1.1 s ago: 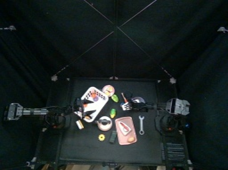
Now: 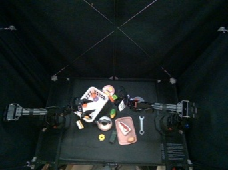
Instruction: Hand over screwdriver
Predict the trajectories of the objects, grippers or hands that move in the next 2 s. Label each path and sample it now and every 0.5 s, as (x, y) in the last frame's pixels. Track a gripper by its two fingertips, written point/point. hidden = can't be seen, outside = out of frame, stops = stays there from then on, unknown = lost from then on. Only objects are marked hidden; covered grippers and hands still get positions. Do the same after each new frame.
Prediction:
orange-handled toy screwdriver: (110, 97) (107, 102) (105, 107) stops
left gripper: (94, 102)/(96, 109) (96, 101)/(99, 109) (98, 101)/(102, 108) (102, 100)/(104, 106) (102, 105)/(103, 106)
right gripper: (112, 101)/(114, 99) (110, 106)/(111, 104) (108, 110)/(110, 108) stops

